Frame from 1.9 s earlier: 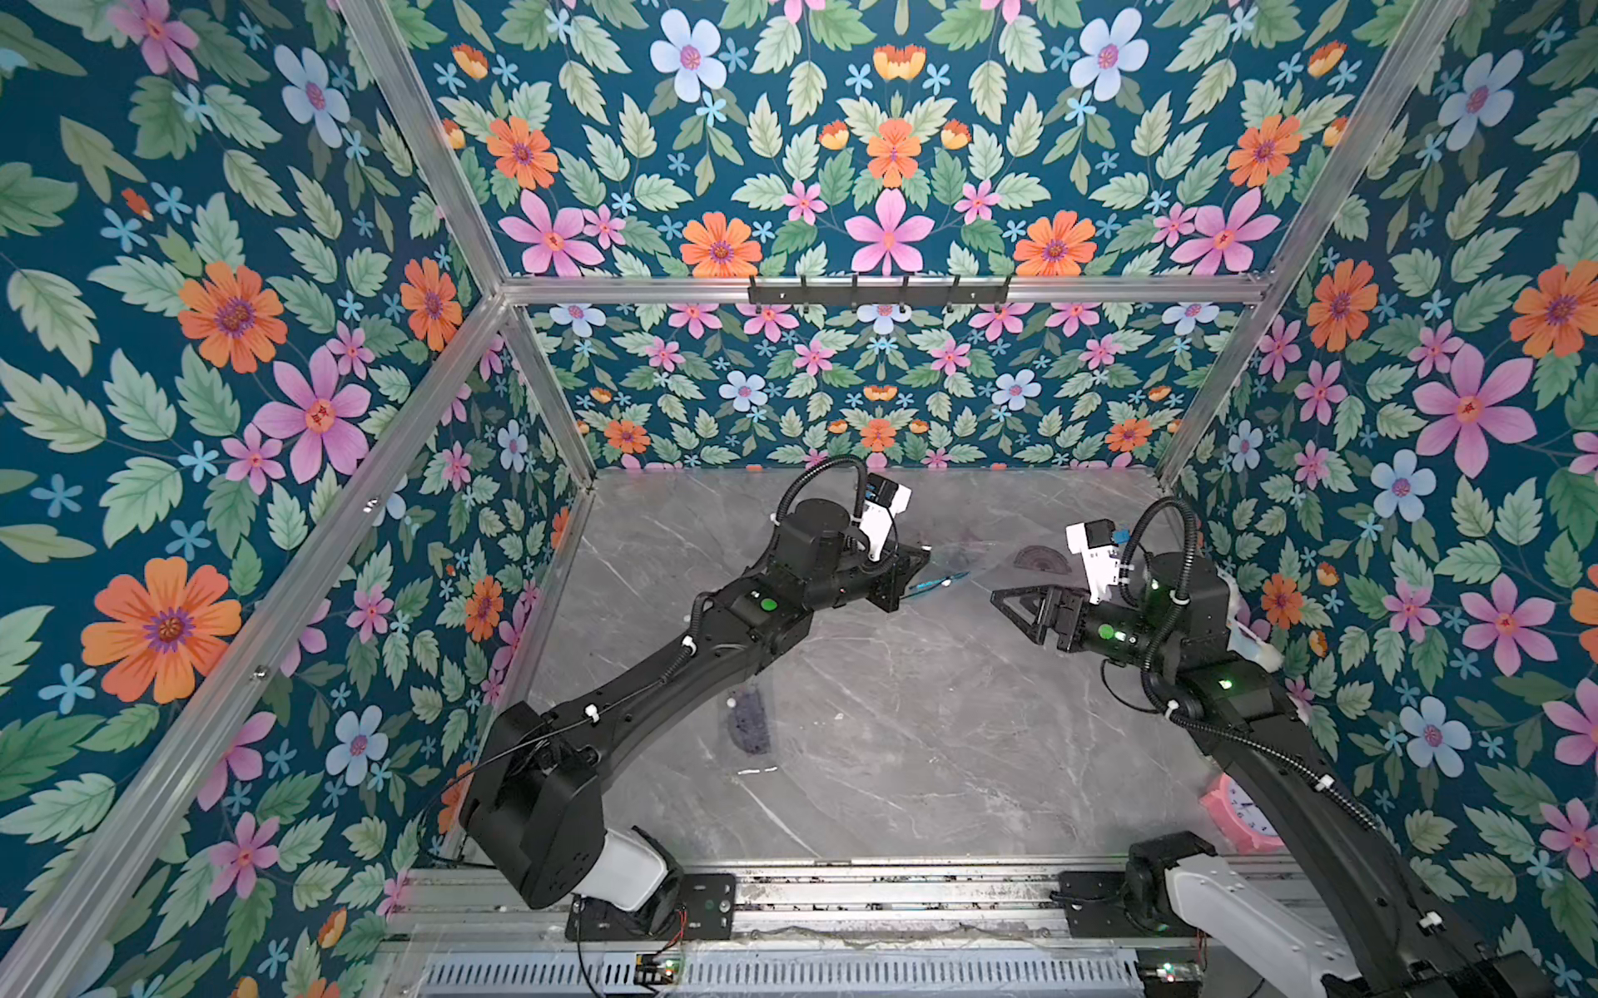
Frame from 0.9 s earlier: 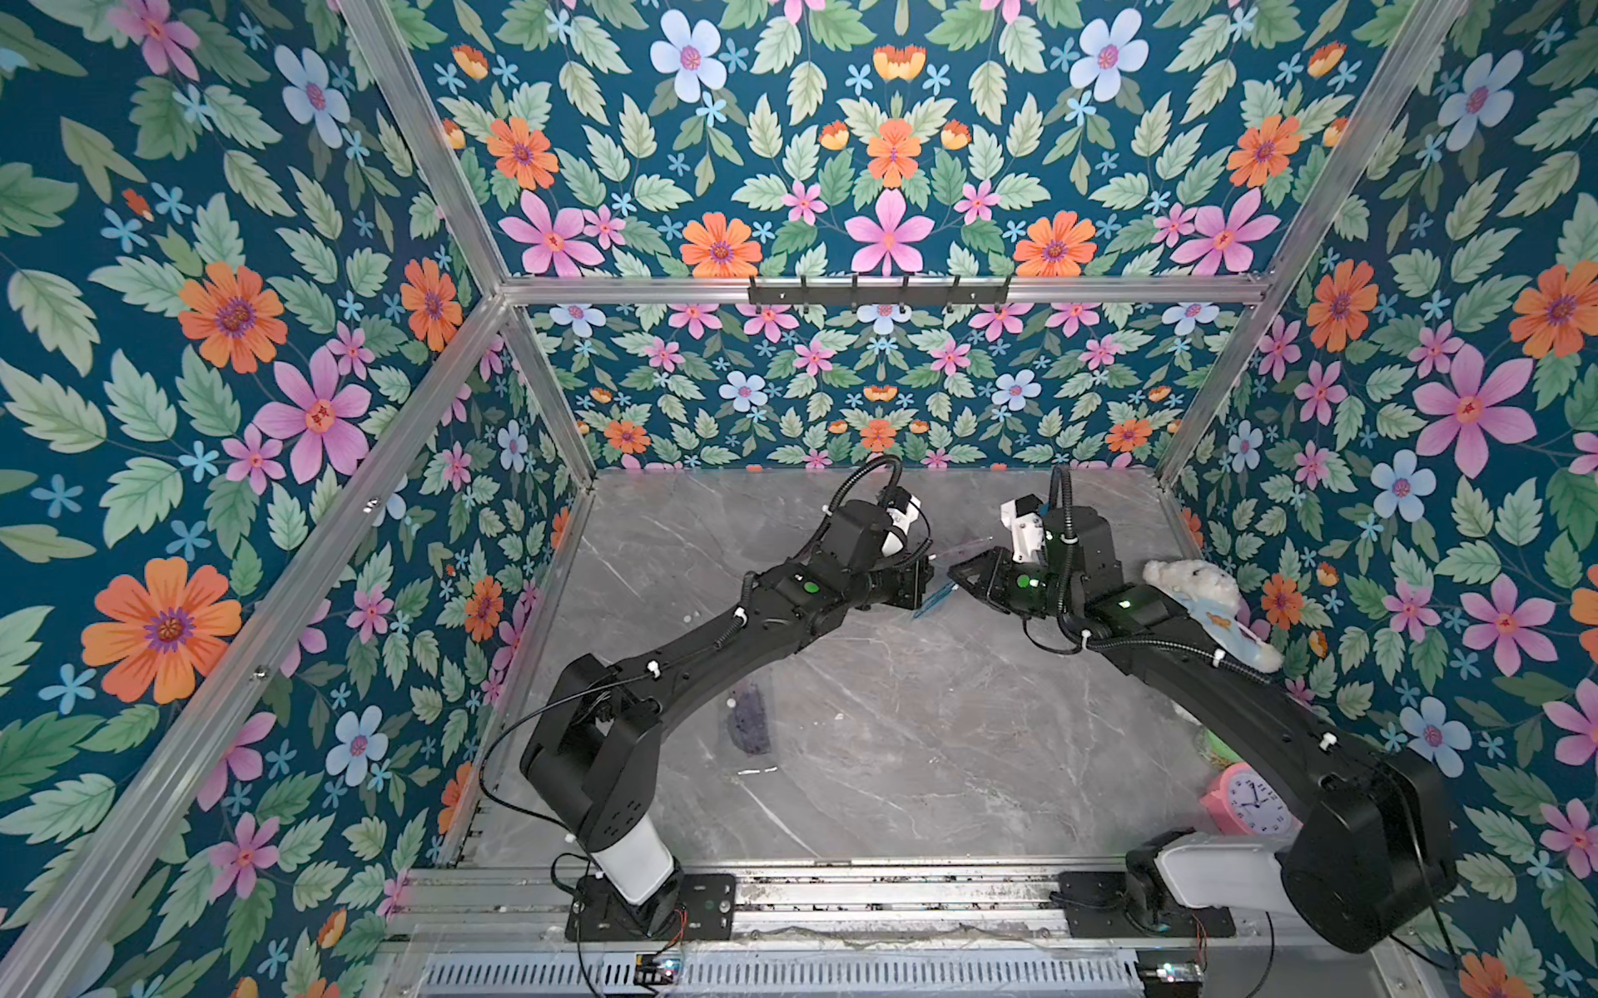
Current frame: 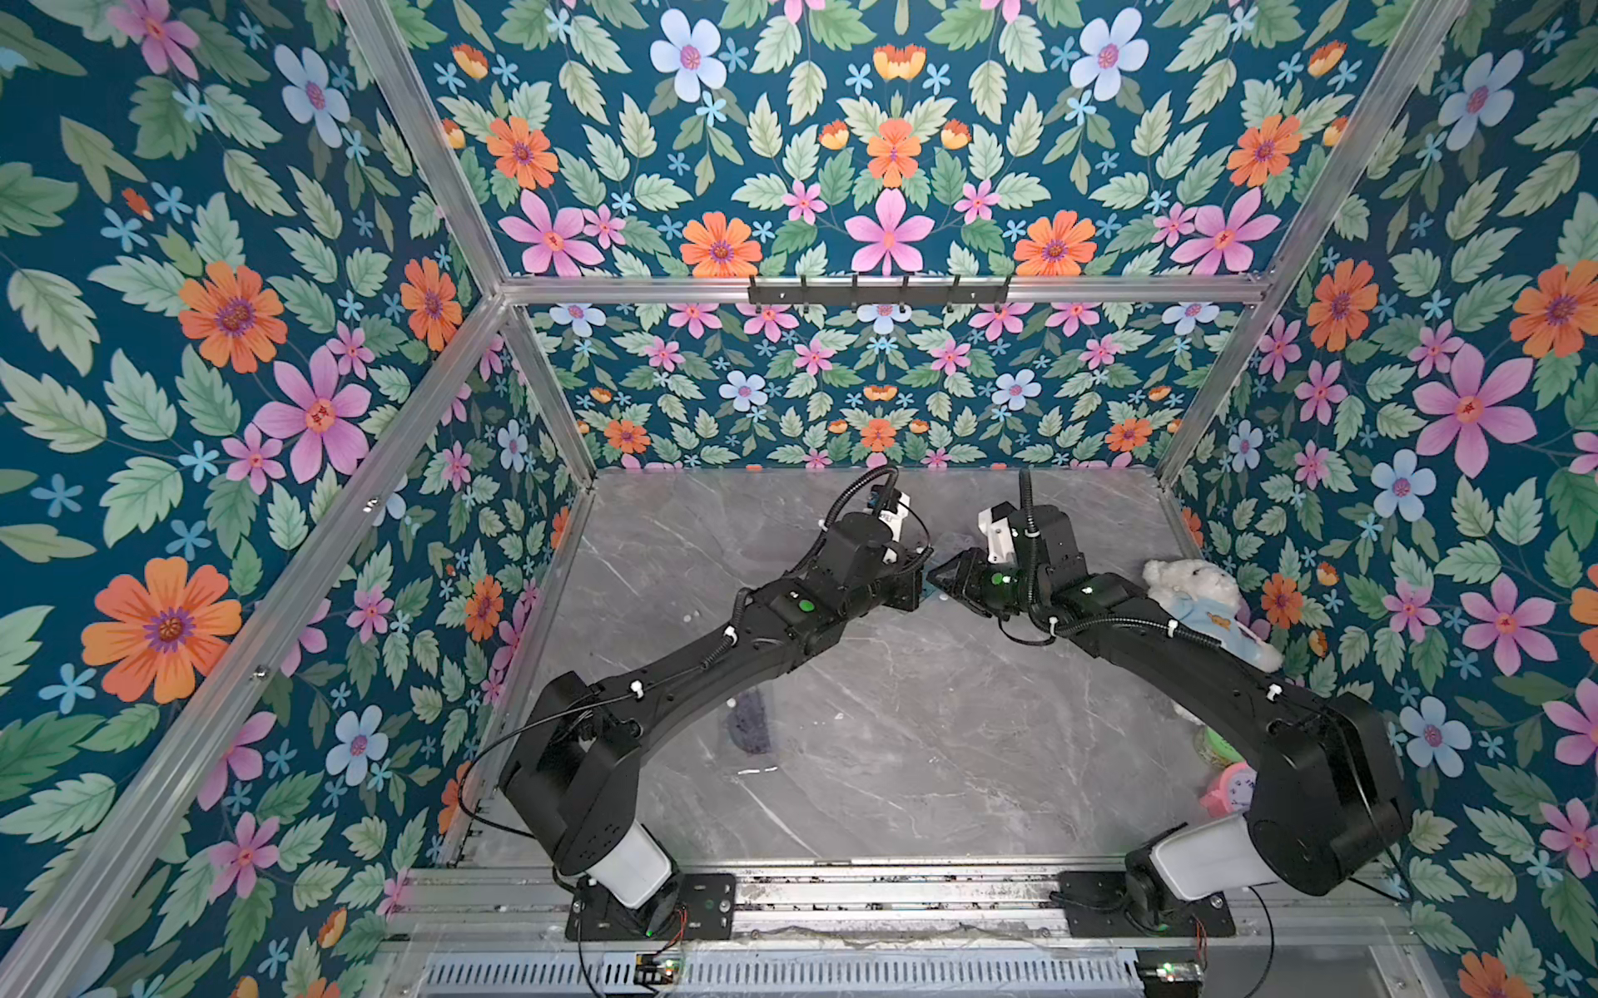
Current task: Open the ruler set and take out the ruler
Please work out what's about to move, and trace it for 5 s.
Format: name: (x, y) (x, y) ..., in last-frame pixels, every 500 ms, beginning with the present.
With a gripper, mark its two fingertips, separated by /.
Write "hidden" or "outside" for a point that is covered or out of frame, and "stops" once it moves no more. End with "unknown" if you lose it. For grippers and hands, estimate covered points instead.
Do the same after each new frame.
clear plastic ruler pouch: (944, 574) (942, 575) (938, 575) (930, 570) (915, 565) (870, 558) (827, 555) (831, 561) (831, 561) (831, 561) (844, 561)
long teal triangle ruler: (939, 584) (939, 585) (937, 585) (933, 582) (937, 580) (965, 589) (943, 609) (911, 611) stops
teal protractor: (931, 589) (931, 590) (929, 589) (922, 582) (907, 574) (861, 564) (820, 558) (823, 568) (822, 567) (822, 566) (839, 571)
small teal triangle ruler: (926, 591) (926, 593) (924, 592) (917, 586) (902, 579) (856, 567) (817, 563) (819, 573) (819, 572) (817, 571) (834, 576)
robot's left gripper: (920, 561)/(921, 561) (922, 562)/(923, 562) (927, 560)/(928, 560) (930, 563)/(931, 563) (892, 560)/(893, 560) (844, 549)/(845, 549) (805, 545)/(806, 545) (810, 550)/(811, 550) (807, 550)/(809, 550) (805, 550)/(806, 550) (826, 555)/(827, 554)
robot's right gripper: (929, 575)/(941, 583) (927, 567)/(939, 576) (919, 570)/(930, 578) (921, 573)/(921, 573) (938, 567)/(938, 567) (981, 567)/(982, 567) (944, 602)/(945, 603) (919, 596)/(920, 597) (913, 596)/(913, 597) (913, 587)/(927, 607) (937, 574)/(956, 587)

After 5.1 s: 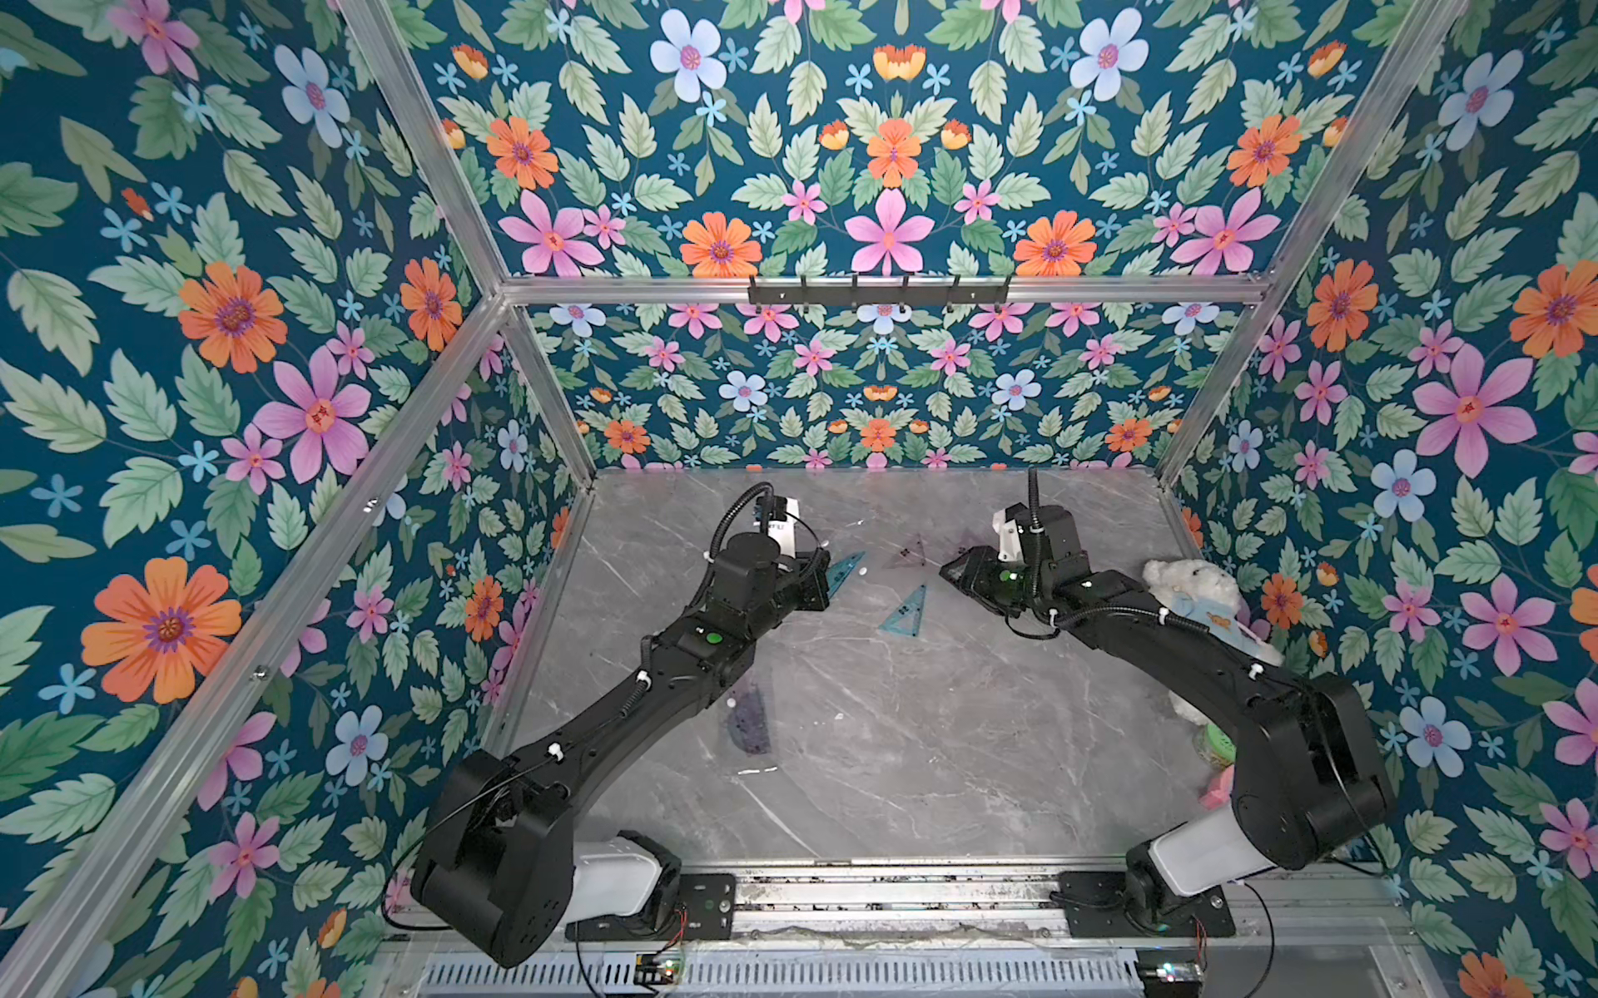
clear plastic ruler pouch: (846, 561) (872, 566) (887, 572) (890, 573) (891, 574) (890, 574) stops
teal protractor: (842, 571) (865, 578) (880, 584) (884, 584) (886, 584) (886, 584) (886, 583) (886, 574) (894, 566) (953, 580) (1011, 595)
small teal triangle ruler: (836, 576) (860, 583) (874, 589) stops
robot's left gripper: (826, 555)/(828, 555) (854, 559)/(856, 559) (873, 559)/(875, 560) stops
robot's right gripper: (942, 571)/(959, 582) (902, 562)/(915, 567) (883, 572)/(896, 578) (881, 574)/(895, 580) (885, 575)/(887, 576) (892, 573)/(895, 574) (884, 571)/(894, 575) (888, 575)/(889, 575) (899, 562)/(899, 562) (939, 540)/(939, 540) (1031, 571)/(1032, 572)

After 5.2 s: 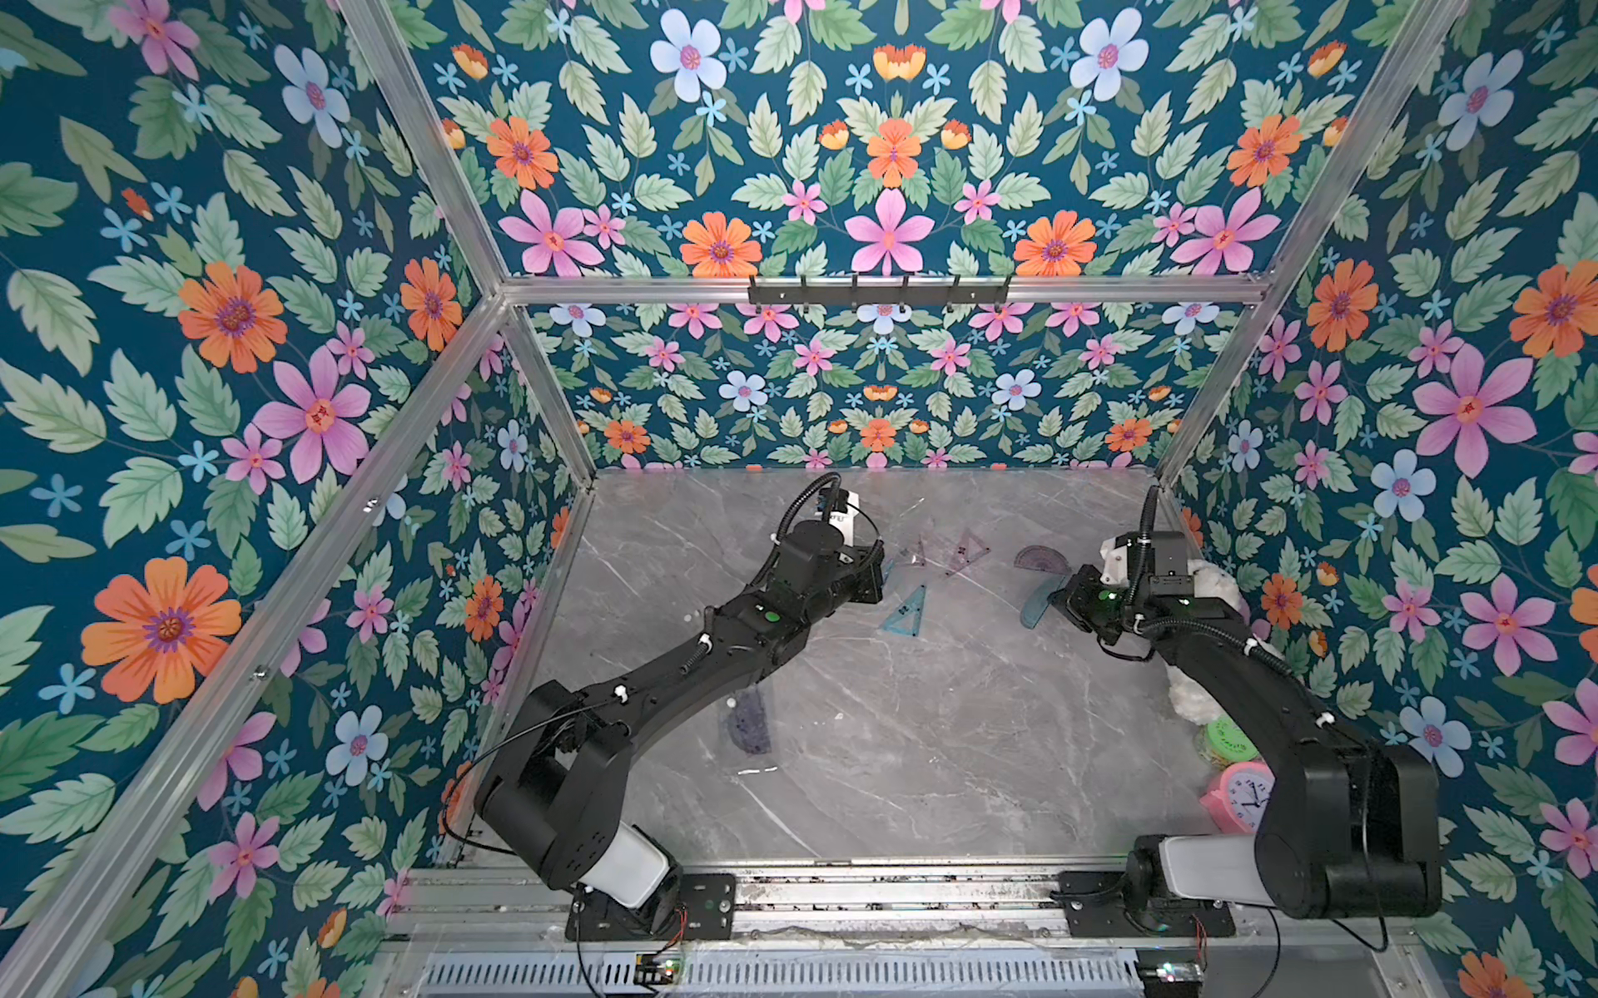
clear plastic ruler pouch: (889, 561) (891, 559) (895, 558) (899, 556) (916, 566) stops
small teal triangle ruler: (879, 576) (881, 574) (885, 573) (889, 571) (911, 581) stops
robot's left gripper: (882, 552)/(883, 552) (884, 551)/(886, 551) (886, 550)/(887, 550) (892, 549)/(893, 549) (909, 550)/(910, 551) stops
robot's right gripper: (1050, 597)/(1050, 597) (1051, 593)/(1051, 593) (1051, 588)/(1058, 596) (1048, 561)/(1060, 571) (959, 547)/(965, 550) (925, 555)/(931, 559) (912, 564)/(921, 572) (899, 570)/(908, 578) (909, 571)/(918, 578) (923, 565)/(929, 569) (908, 572)/(918, 579)

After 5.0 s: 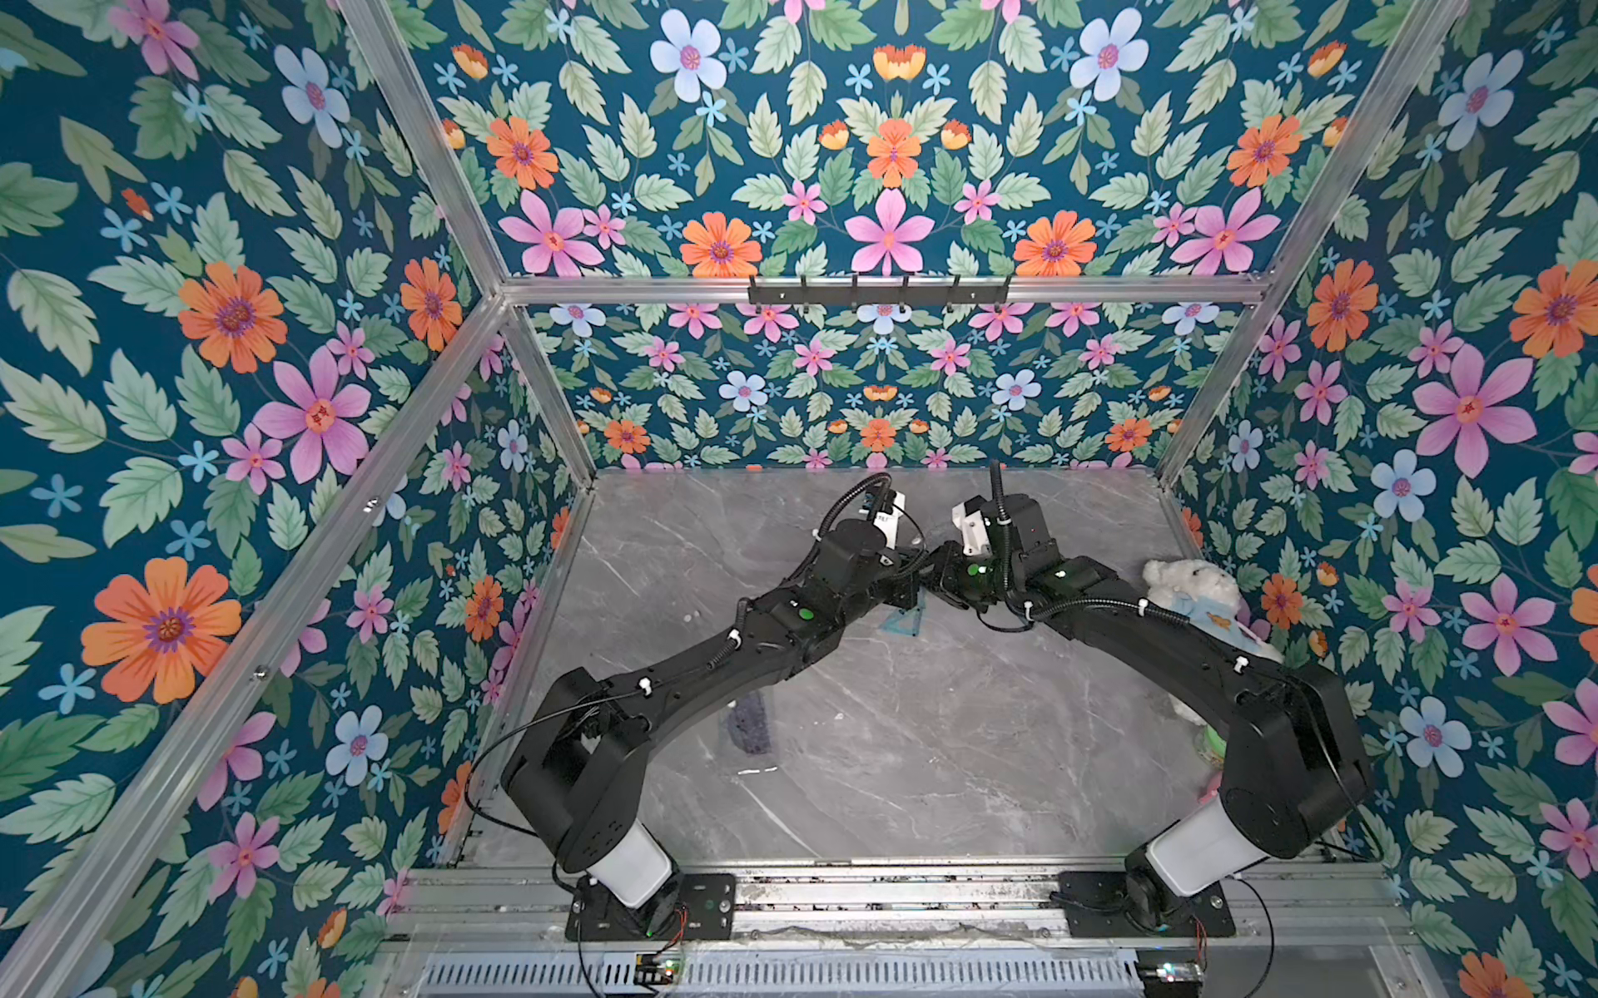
clear plastic ruler pouch: (921, 571) (921, 571) (921, 571) (915, 571) (888, 567) (822, 561) (713, 568) (679, 598) (681, 620) stops
small teal triangle ruler: (916, 586) (916, 586) (916, 586) (912, 583) (903, 578) (893, 574) (889, 575) (876, 586) (868, 600) (864, 614) (861, 629)
robot's left gripper: (917, 553)/(918, 553) (917, 553)/(919, 554) (918, 554)/(919, 554) (914, 558)/(915, 558) (894, 555)/(895, 556) (812, 546)/(814, 545) (667, 575)/(669, 574) (635, 624)/(637, 623) (620, 638)/(671, 597) (632, 628)/(683, 588) (640, 625)/(690, 586)
robot's right gripper: (908, 572)/(918, 579) (910, 575)/(923, 583) (895, 583)/(905, 590) (895, 585)/(896, 586) (900, 582)/(900, 582) (908, 580)/(908, 580) (899, 587)/(899, 587) (888, 594)/(889, 594) (878, 599)/(878, 599) (876, 621)/(876, 621) (873, 626)/(886, 633)

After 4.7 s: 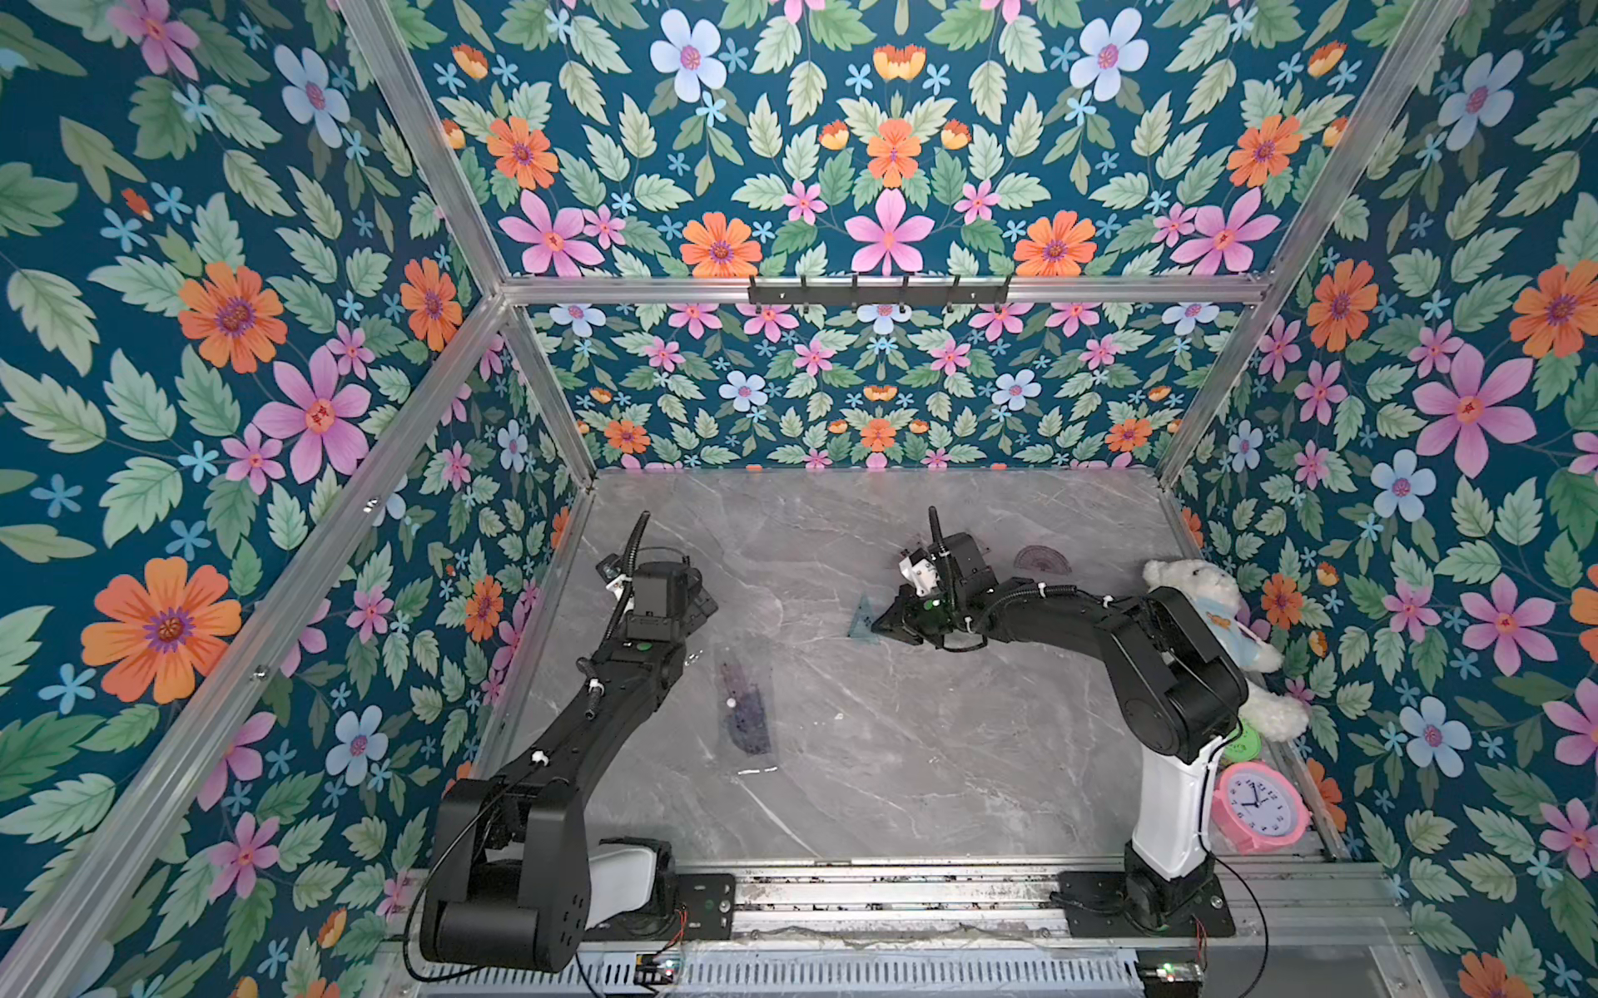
long teal triangle ruler: (904, 616) (904, 616) (904, 616) (904, 618) (915, 628) (926, 635) (929, 636) (929, 636) (934, 631) (949, 616) (954, 611)
robot's right gripper: (874, 627)/(874, 628) (882, 616)/(898, 623) (888, 607)/(909, 606) (880, 602)/(899, 601) (898, 613)/(917, 613) (929, 613)/(951, 614) (906, 629)/(944, 617) (906, 651)/(954, 642) (914, 642)/(957, 638) (932, 625)/(971, 625) (940, 622)/(980, 621)

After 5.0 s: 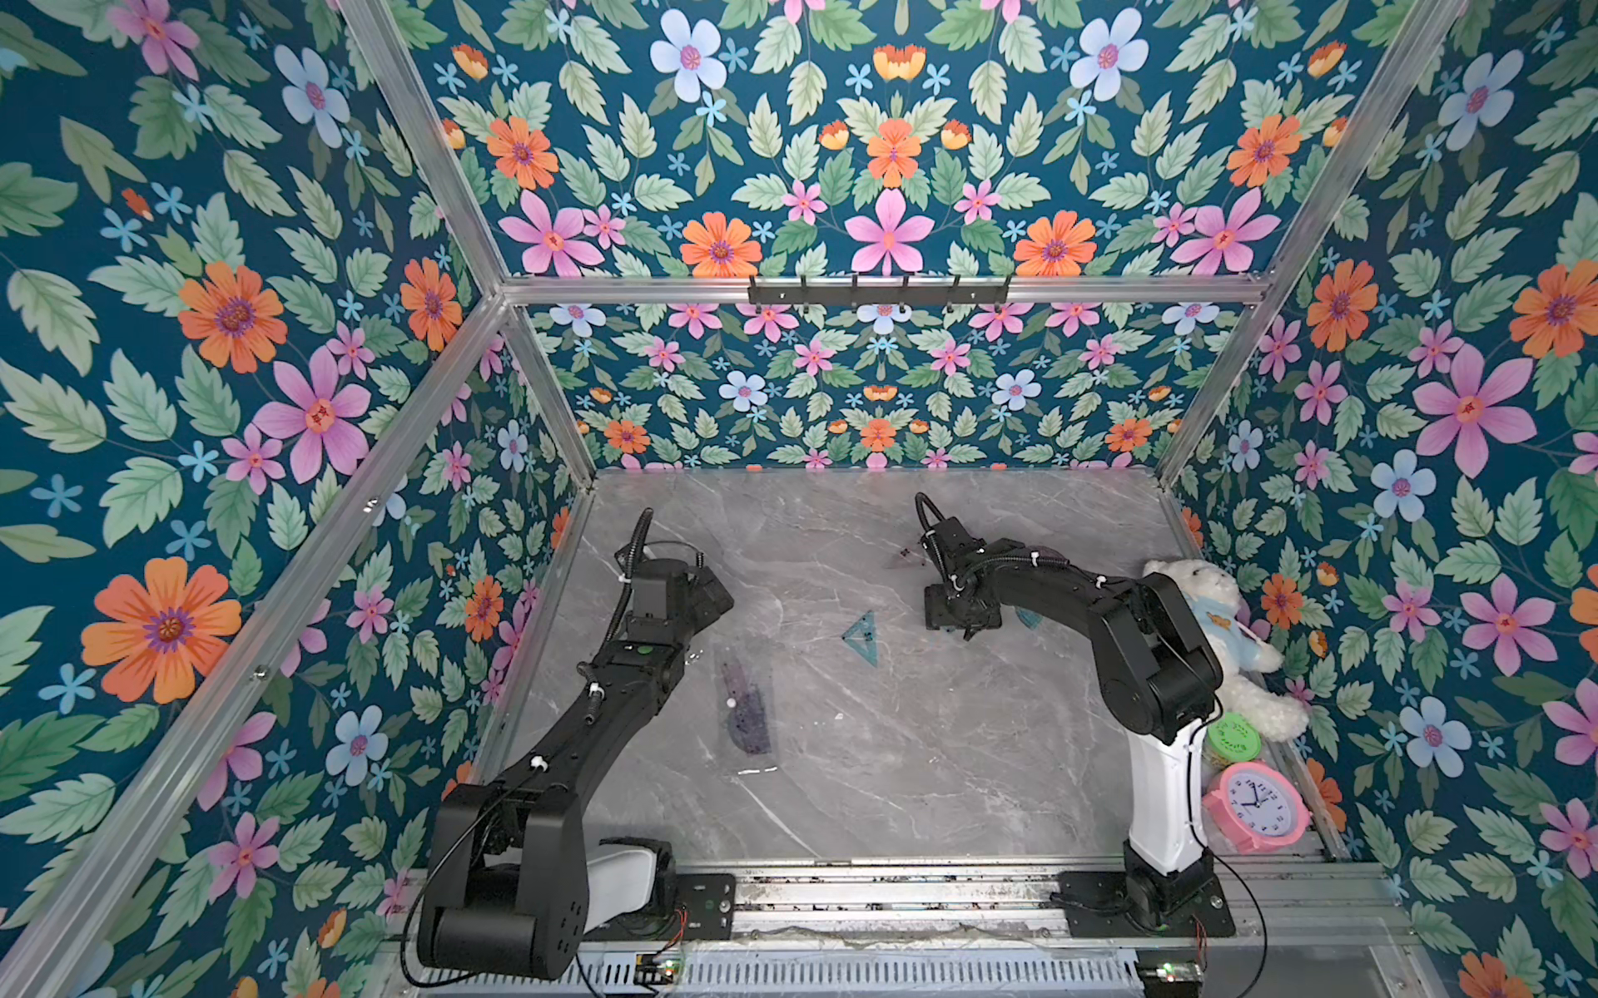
small teal triangle ruler: (861, 634) (861, 634) (861, 634) (864, 634) (868, 634) (889, 629) (902, 623) stops
robot's left gripper: (662, 613)/(713, 579) (661, 608)/(712, 574) (661, 597)/(712, 564) (660, 600)/(711, 566) (661, 602)/(712, 568) (662, 603)/(712, 569) (667, 602)/(718, 570) (676, 596)/(726, 567) (624, 552)/(687, 526) (557, 633)/(621, 601) (595, 643)/(657, 622)
robot's right gripper: (940, 622)/(980, 621) (908, 610)/(954, 602) (848, 640)/(893, 623) (849, 654)/(889, 635) (865, 644)/(885, 635) (890, 639)/(908, 633) (904, 633)/(924, 628) (899, 626)/(934, 615) (920, 583)/(963, 570) (1067, 615)/(1120, 619) (1069, 635)/(1116, 638)

